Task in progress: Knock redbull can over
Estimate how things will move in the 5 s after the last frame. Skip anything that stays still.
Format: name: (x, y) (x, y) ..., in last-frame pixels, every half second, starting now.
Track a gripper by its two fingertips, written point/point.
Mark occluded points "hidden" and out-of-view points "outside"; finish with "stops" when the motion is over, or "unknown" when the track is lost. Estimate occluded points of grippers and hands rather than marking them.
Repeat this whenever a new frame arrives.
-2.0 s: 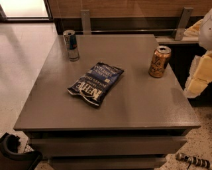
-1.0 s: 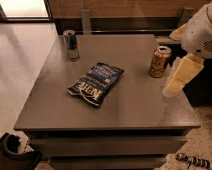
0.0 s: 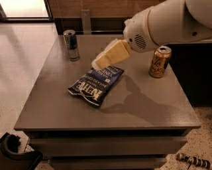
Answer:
robot gripper with yellow fingers: (94, 66)/(125, 23) (93, 63)/(125, 20) (84, 62)/(117, 22) (72, 62)/(106, 28) (64, 58)/(99, 31) (62, 55)/(98, 34) (60, 56)/(96, 39) (61, 55)/(96, 39) (62, 53)/(95, 38) (61, 52)/(93, 36) (60, 49)/(88, 36)

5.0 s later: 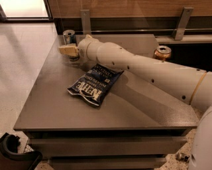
blue and silver Red Bull can: (72, 45) (72, 45) (74, 44) (72, 45) (72, 45) (72, 43) (74, 41) (74, 41) (75, 42) (79, 45) (80, 50)
robot gripper with yellow fingers: (60, 49)/(88, 36) (64, 46)/(80, 39) (66, 45)/(78, 40) (64, 45)/(76, 40) (64, 45)/(76, 40) (64, 44)/(76, 38) (66, 44)/(77, 37) (67, 44)/(76, 37) (68, 46)/(77, 39) (72, 50)/(80, 42) (74, 55)/(81, 46)

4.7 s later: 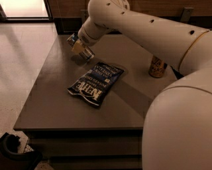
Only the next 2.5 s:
blue and silver Red Bull can: (80, 47) (79, 51) (76, 54) (72, 56) (71, 56) (70, 57)
robot gripper with yellow fingers: (74, 51)/(82, 44) (74, 57)/(80, 48) (71, 60)/(77, 51) (67, 61)/(73, 53) (66, 62)/(72, 53) (62, 69)/(74, 46)

